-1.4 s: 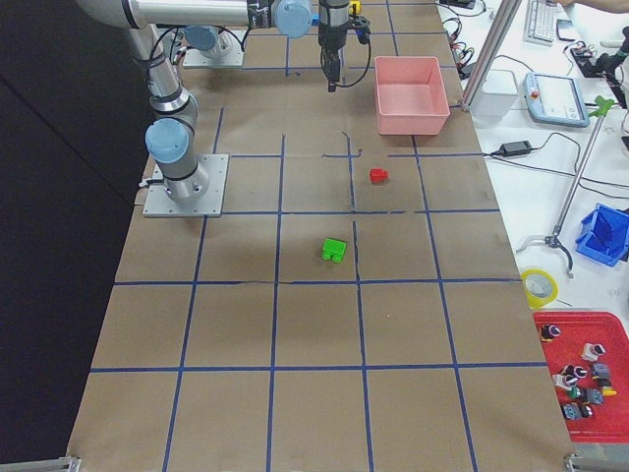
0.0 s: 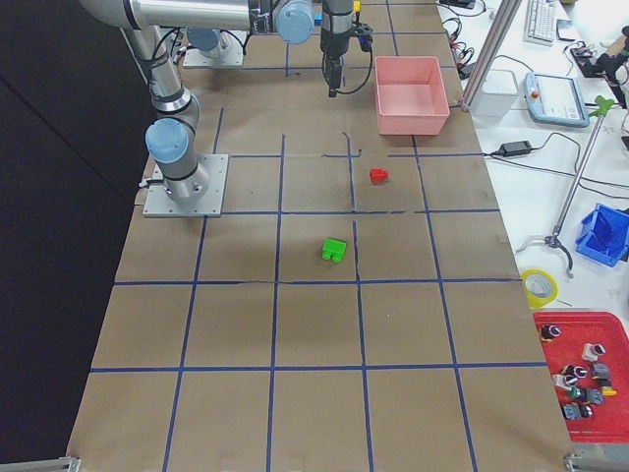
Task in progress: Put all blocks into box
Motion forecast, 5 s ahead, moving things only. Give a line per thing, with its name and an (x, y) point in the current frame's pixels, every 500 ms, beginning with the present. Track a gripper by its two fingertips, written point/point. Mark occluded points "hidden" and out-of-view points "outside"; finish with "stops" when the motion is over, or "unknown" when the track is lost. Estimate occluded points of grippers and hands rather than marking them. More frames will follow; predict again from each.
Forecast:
robot's left gripper: outside outside outside outside outside (327, 3)/(323, 11) (325, 14)/(321, 21) (322, 18)/(318, 25) (322, 19)/(319, 26) (323, 21)/(320, 26) (329, 9)/(326, 15)
robot's right gripper: (329, 80)/(332, 97) (330, 80)/(333, 98) (329, 85)/(332, 102) (328, 118)/(333, 140) (329, 172)/(332, 197) (334, 214)/(334, 239) (338, 229)/(338, 255) (337, 234)/(337, 260) (333, 237)/(332, 263) (331, 241)/(329, 266) (330, 244)/(329, 264)

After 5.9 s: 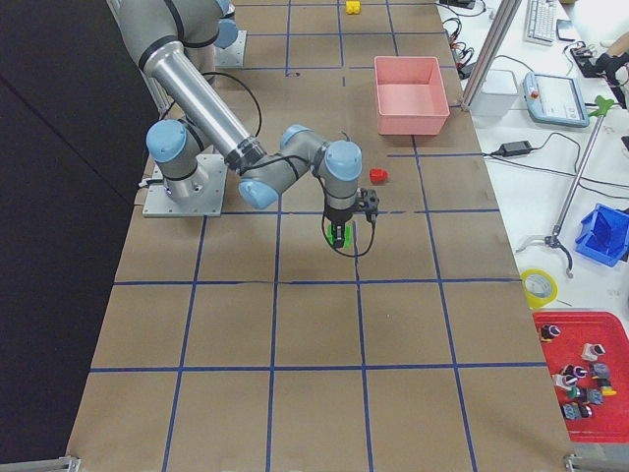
green block: (339, 234) (371, 155) (386, 121) (391, 116) (396, 112) stops
robot's left gripper: outside outside (405, 26)/(408, 33) (400, 54)/(404, 62) (403, 41)/(408, 52) (405, 5)/(411, 14) outside outside outside outside/(358, 1) (356, 2)/(356, 12)
robot's right gripper: (337, 228)/(337, 245) (367, 156)/(374, 171) (393, 90)/(404, 104) (409, 73)/(422, 83) (405, 70)/(425, 85) (401, 72)/(421, 88) (387, 107)/(402, 126) (377, 135)/(381, 155) (375, 163)/(377, 182) (373, 170)/(374, 188) (374, 176)/(374, 184)

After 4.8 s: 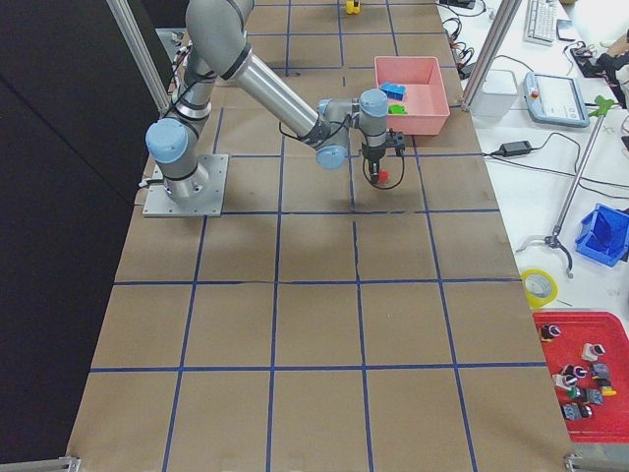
red block: (378, 176) (384, 164) (390, 124) (402, 82) (413, 69) (421, 82) (425, 115) stops
yellow block: (353, 7) (353, 7) (353, 7) hidden hidden hidden hidden hidden (404, 70) (402, 74) (400, 80)
robot's left gripper: (356, 0)/(356, 10) (355, 6)/(355, 15) (353, 9)/(354, 15) (355, 3)/(356, 9) outside outside outside/(402, 3) (408, 28)/(412, 35) (406, 63)/(410, 72) (405, 65)/(410, 76) (406, 23)/(412, 34)
robot's right gripper: (373, 176)/(374, 185) (376, 170)/(377, 178) (379, 128)/(380, 135) (395, 78)/(398, 86) (411, 67)/(415, 74) (410, 62)/(418, 80) (407, 59)/(416, 79) (374, 60)/(383, 80) (326, 64)/(332, 83) (316, 68)/(322, 87) (317, 62)/(323, 81)

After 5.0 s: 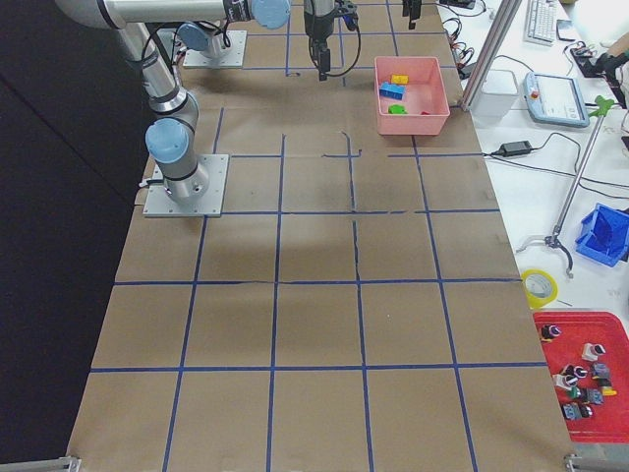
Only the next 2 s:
robot's left gripper: (405, 22)/(412, 33) outside/(375, 2) outside outside outside

